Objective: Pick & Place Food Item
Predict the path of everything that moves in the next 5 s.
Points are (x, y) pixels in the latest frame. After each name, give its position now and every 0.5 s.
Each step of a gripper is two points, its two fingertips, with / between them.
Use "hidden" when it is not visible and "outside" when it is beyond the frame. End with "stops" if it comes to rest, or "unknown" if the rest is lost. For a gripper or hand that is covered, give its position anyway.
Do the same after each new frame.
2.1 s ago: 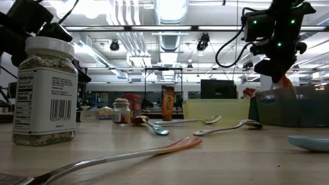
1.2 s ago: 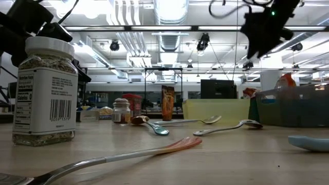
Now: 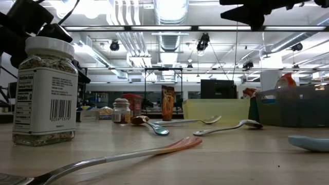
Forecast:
robot's left gripper: (90, 81)/(79, 79) (90, 81)/(79, 79) (90, 81)/(79, 79) (97, 63)/(94, 49) (94, 53)/(103, 41) (83, 71)/(99, 64) (73, 88)/(91, 84) (73, 100)/(90, 97) (74, 107)/(91, 104) (76, 112)/(91, 109) (81, 111)/(87, 110)

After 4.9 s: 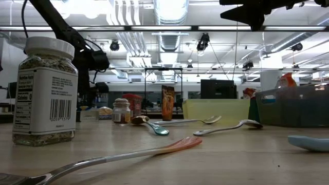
blue and yellow ramen packet: (96, 113) (96, 113) (98, 107) (101, 101) (113, 86) (134, 60) (160, 41) (192, 59) (229, 88) (230, 103) (219, 116)
silver spoon with pale handle: (230, 127) (230, 127) (230, 127) (230, 127) (230, 127) (230, 127) (230, 127) (230, 127) (230, 127) (233, 128) (240, 128)
robot's left gripper: (80, 111)/(87, 110) (84, 111)/(85, 110) (88, 105)/(88, 105) (99, 89)/(99, 89) (115, 67)/(115, 67) (137, 38)/(137, 38) (157, 16)/(157, 16) (189, 32)/(189, 32) (221, 60)/(221, 60) (224, 73)/(227, 72) (222, 73)/(234, 67)

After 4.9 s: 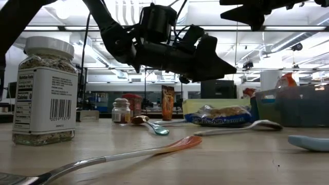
robot's left gripper: (222, 73)/(234, 68) (212, 57)/(224, 48) (171, 28)/(175, 17) (127, 30)/(122, 19) (109, 24)/(103, 11) (103, 24)/(96, 14) (103, 24)/(96, 13) (102, 28)/(96, 17) stops

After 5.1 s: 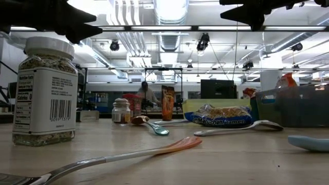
blue and yellow ramen packet: (219, 116) (219, 116) (219, 116) (219, 116) (219, 116) (220, 117) (221, 116) (222, 114) (219, 108) (218, 85) (224, 59)
robot's left gripper: (102, 30)/(96, 19) (102, 30)/(96, 19) (102, 31)/(96, 20) (101, 36)/(94, 26) (100, 41)/(93, 33) (99, 45)/(91, 37) (99, 46)/(91, 38) (99, 46)/(91, 38) (99, 46)/(91, 38) (98, 49)/(90, 42) (97, 50)/(89, 44)
robot's right gripper: (219, 4)/(220, 16) (215, 16)/(215, 21) (196, 41)/(195, 43) (185, 84)/(181, 82) (189, 114)/(184, 109) (200, 127)/(194, 121) (201, 129)/(196, 122) (198, 126)/(198, 126) (194, 113)/(194, 113) (196, 62)/(196, 61) (212, 36)/(212, 35)

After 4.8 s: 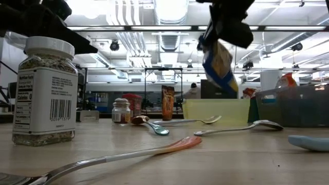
blue and yellow ramen packet: (218, 65) (233, 49) (248, 57) (256, 68) (255, 79) (253, 90) (251, 97) (249, 101) stops
robot's right gripper: (205, 43)/(205, 42) (224, 29)/(224, 29) (251, 36)/(252, 36) (249, 53)/(249, 52) (247, 76)/(247, 76) (249, 84)/(252, 84) (248, 81)/(258, 79) (245, 72)/(256, 71) (230, 55)/(238, 58) (218, 21)/(221, 28) outside/(225, 5)

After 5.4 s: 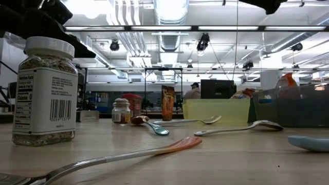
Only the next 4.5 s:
robot's left gripper: (95, 55)/(87, 50) (96, 55)/(87, 49) (96, 55)/(87, 50) (95, 56)/(87, 50) (95, 56)/(86, 51) (95, 57)/(86, 52) (94, 59)/(84, 55) stops
robot's right gripper: outside outside/(242, 3) outside/(239, 7) (204, 15)/(208, 19) (179, 35)/(181, 35) (171, 58)/(168, 57) (170, 82)/(166, 80) (171, 93)/(168, 92) (169, 95)/(168, 95) (170, 90)/(170, 90)

